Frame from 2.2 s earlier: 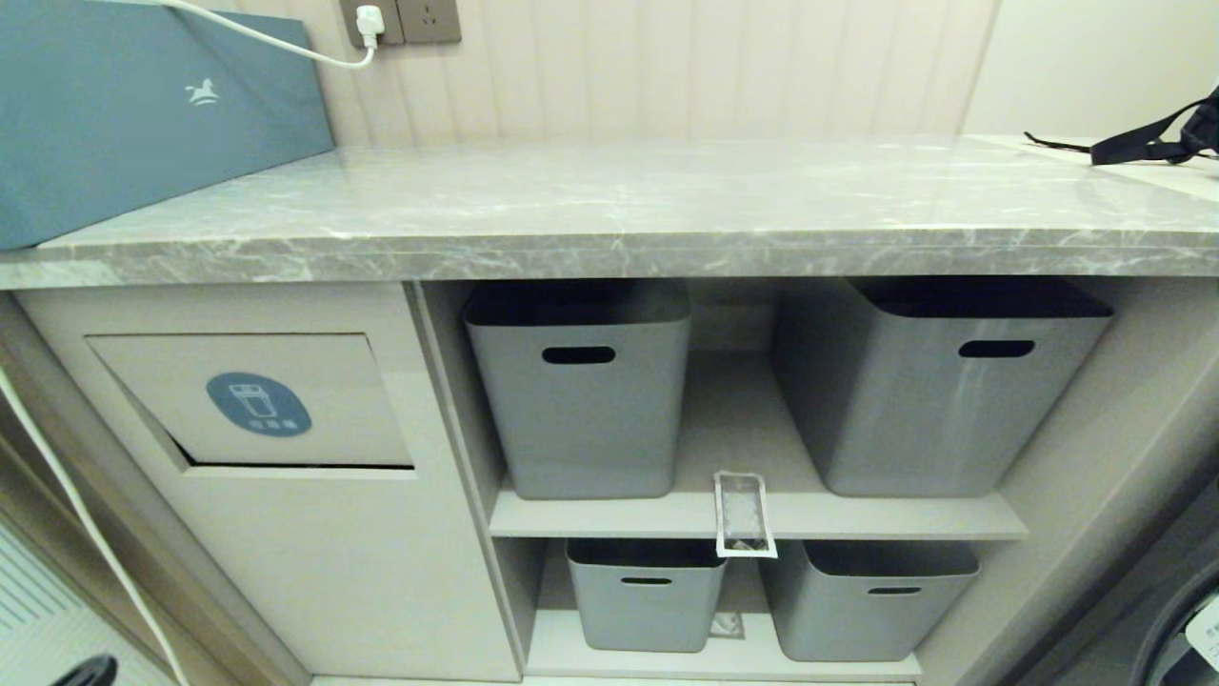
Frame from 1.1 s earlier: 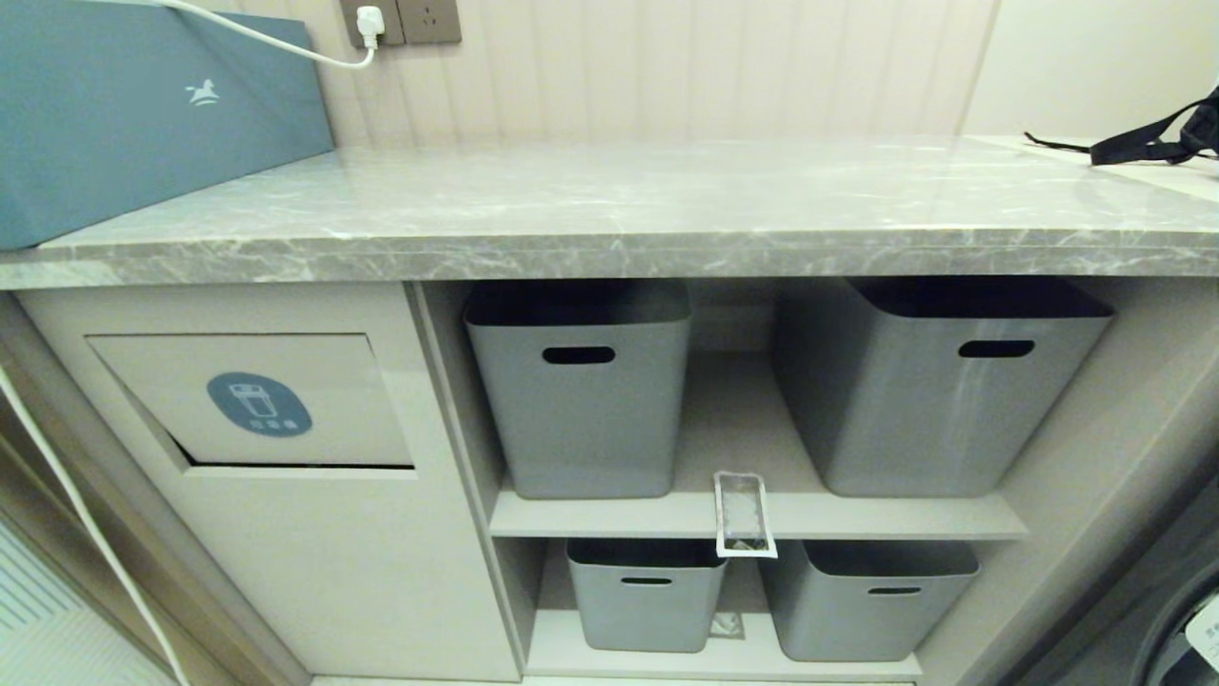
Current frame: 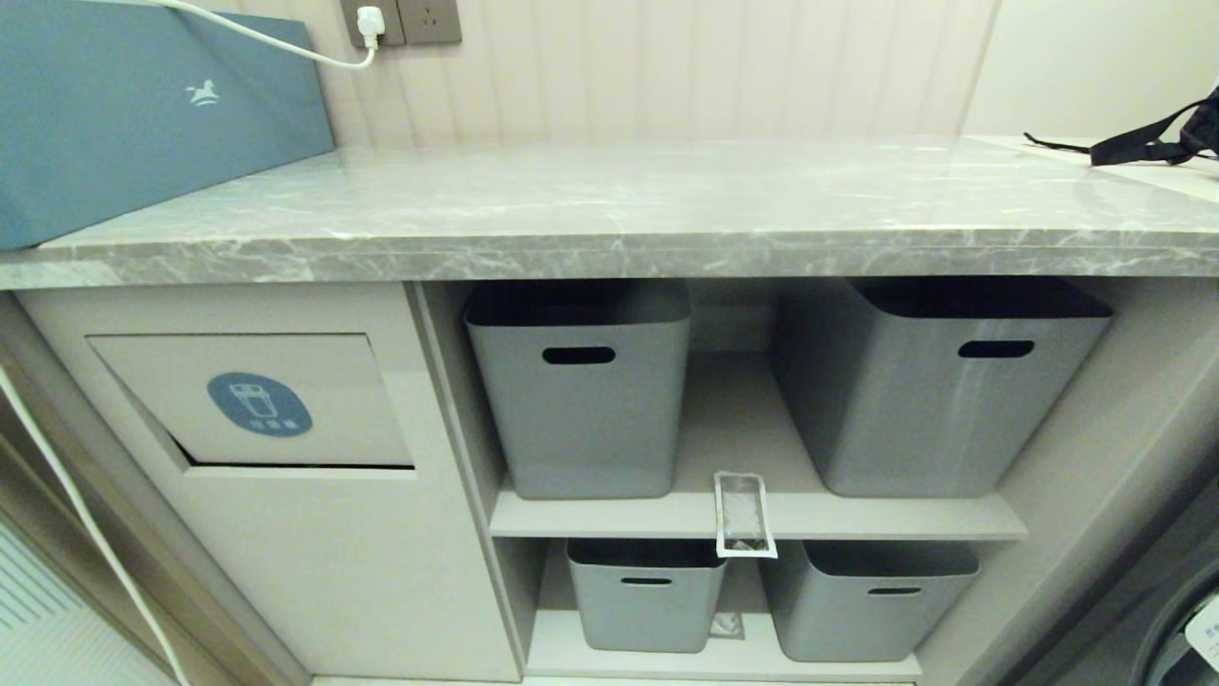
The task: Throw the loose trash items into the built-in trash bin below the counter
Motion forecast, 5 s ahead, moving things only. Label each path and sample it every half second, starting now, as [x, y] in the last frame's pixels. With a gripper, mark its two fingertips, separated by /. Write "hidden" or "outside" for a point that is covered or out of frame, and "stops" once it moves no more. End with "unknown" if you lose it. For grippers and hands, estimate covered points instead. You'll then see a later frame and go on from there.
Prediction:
robot's left gripper: outside [279, 665]/[281, 669] [376, 579]/[377, 582] [400, 531]/[401, 534] [474, 521]/[476, 523] [583, 516]/[584, 518] [658, 519]/[660, 521] [682, 511]/[683, 514] [711, 532]/[711, 534] [708, 520]/[716, 573] [703, 518]/[708, 596]

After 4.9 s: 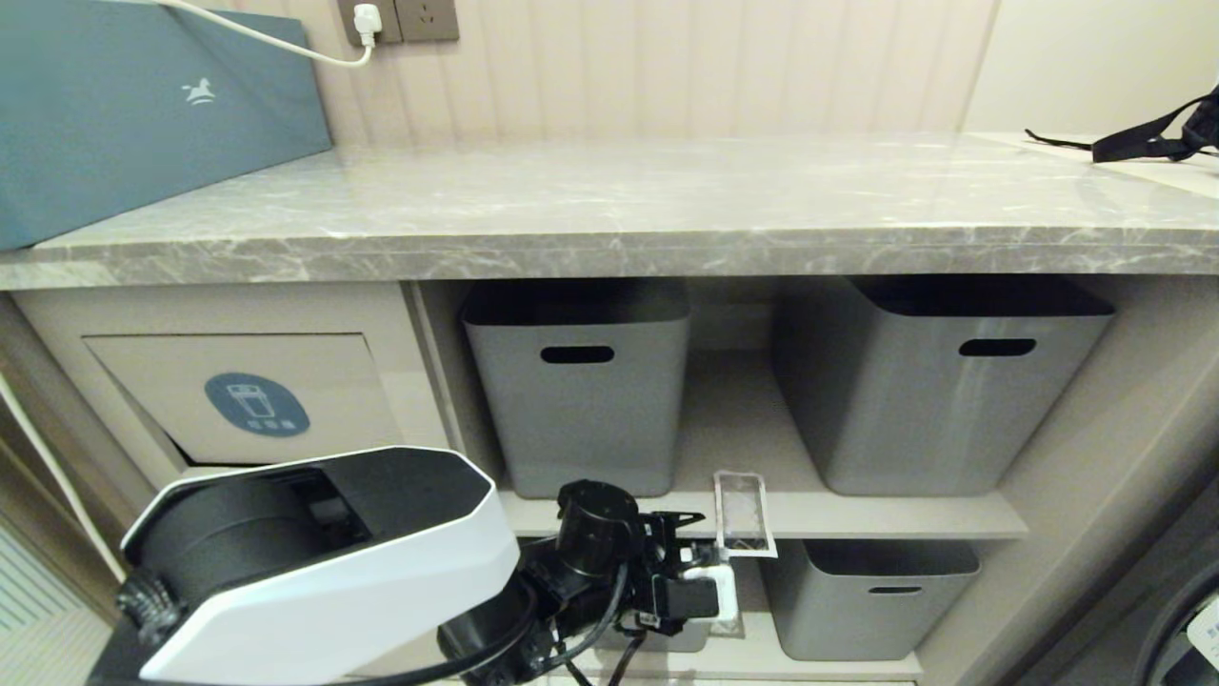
robot's left gripper: [704, 514]/[711, 588] [718, 501]/[719, 582] [729, 493]/[728, 572] [736, 502]/[735, 547] [737, 519]/[737, 521] [726, 507]/[726, 509] [677, 484]/[677, 487] [648, 454]/[649, 456] [638, 471]/[639, 473] [584, 528]/[585, 530] [400, 472]/[402, 473]

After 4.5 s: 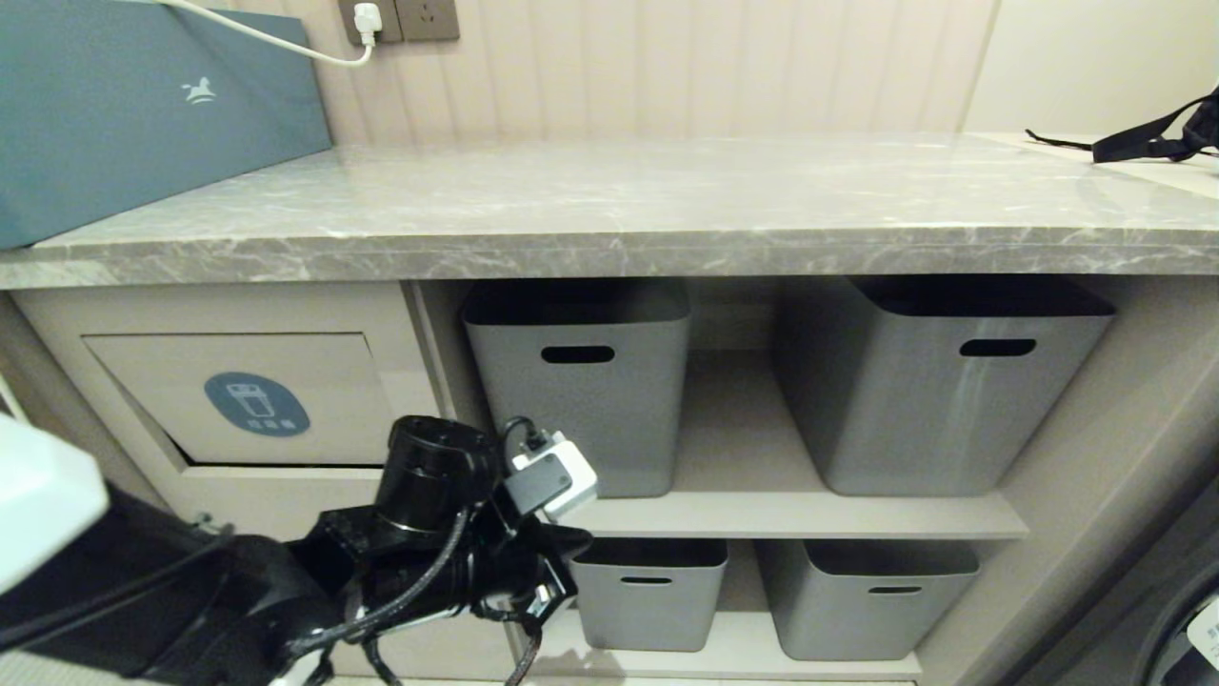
robot's left gripper: [589, 530]/[590, 533] [415, 473]/[418, 474] [226, 518]/[229, 519] [98, 662]/[102, 663] outside stops

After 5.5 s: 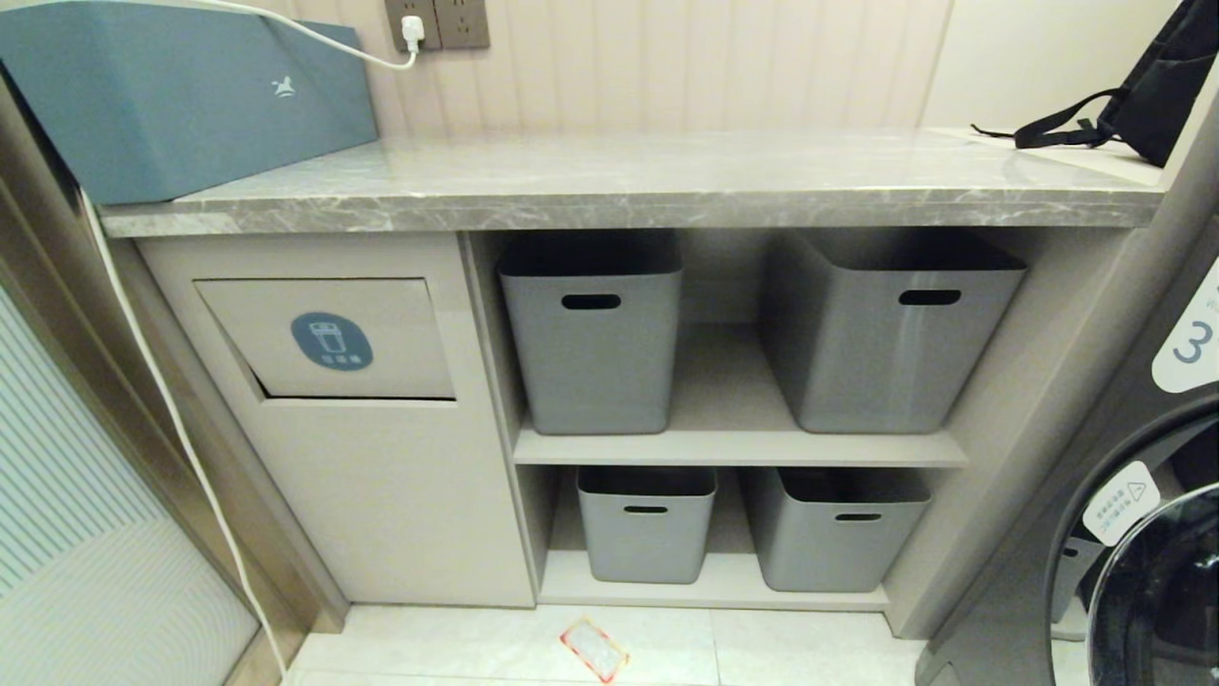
clear plastic packaging tray: [594, 650] [588, 666] [582, 682] [592, 661] [596, 640] [596, 627] [596, 600] [594, 571] [594, 544] [592, 518] [591, 492]

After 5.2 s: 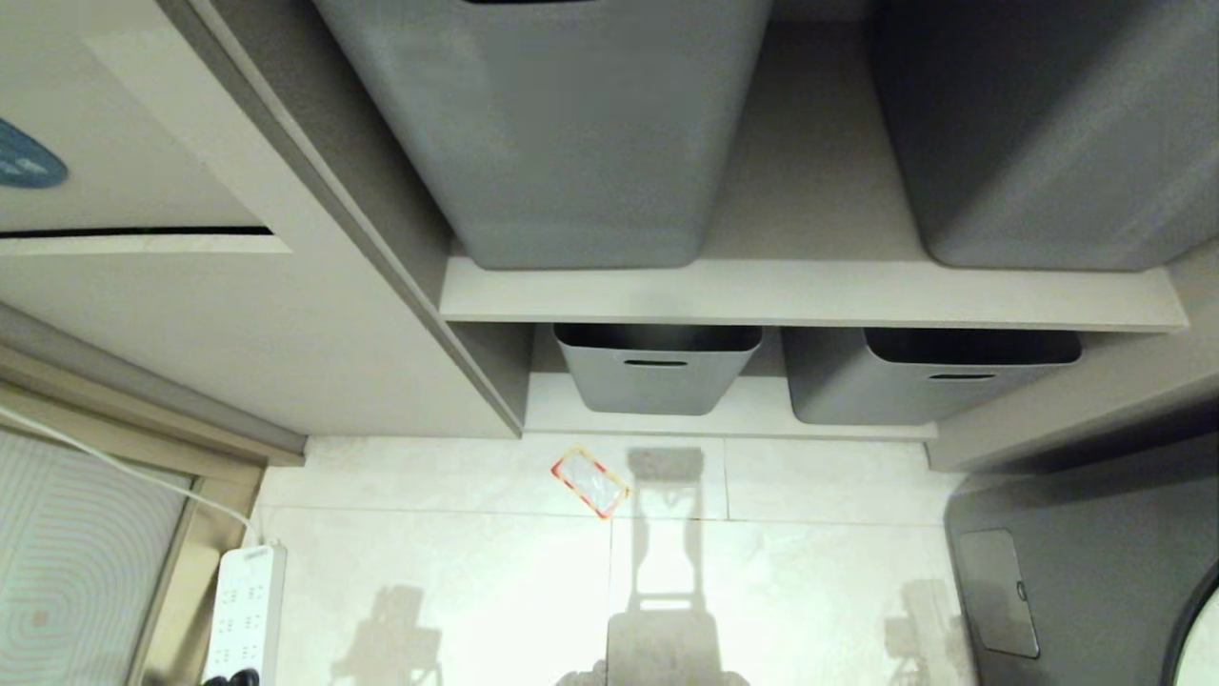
clear plastic packaging tray: [590, 482] [590, 469] [589, 455] [589, 455] [589, 455] [589, 455] [587, 448] [586, 439] stops
robot's left gripper: outside outside outside outside outside outside outside outside outside [353, 599]/[355, 601] [477, 613]/[478, 616]

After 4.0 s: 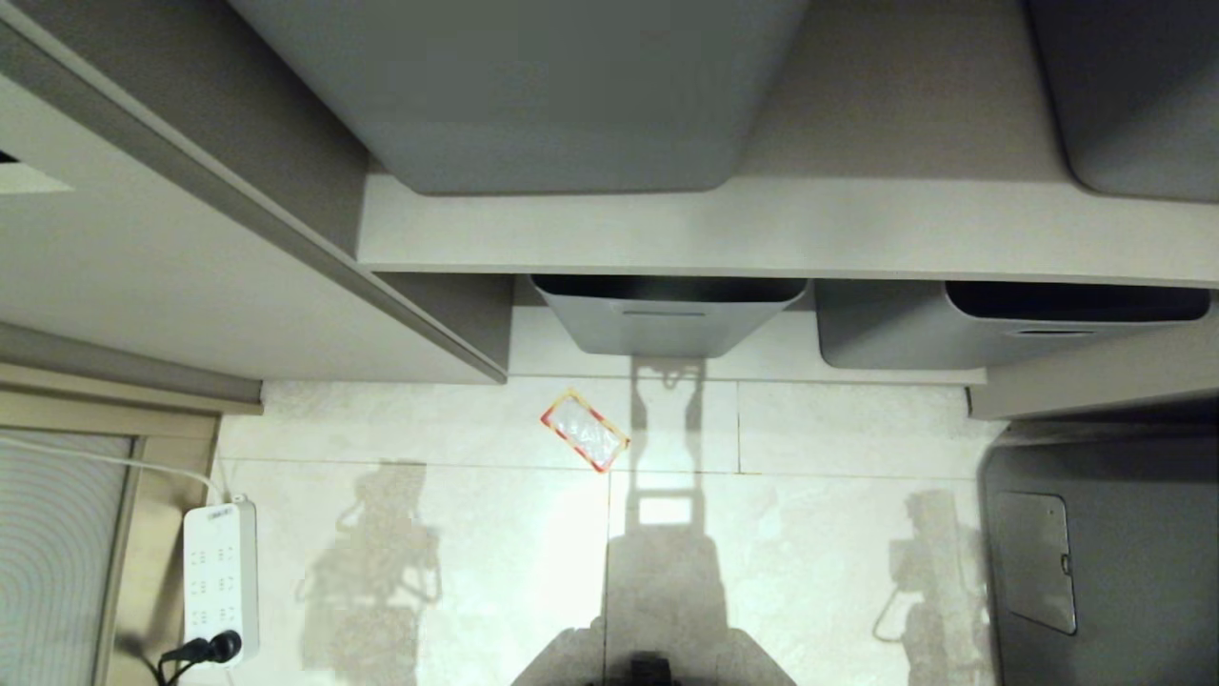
robot's left gripper: outside [353, 599]/[355, 601] [477, 613]/[478, 616] [532, 619]/[532, 622] [540, 586]/[541, 588] [574, 563]/[574, 564] [577, 539]/[578, 541] [560, 497]/[561, 499] [560, 491]/[561, 493] stops

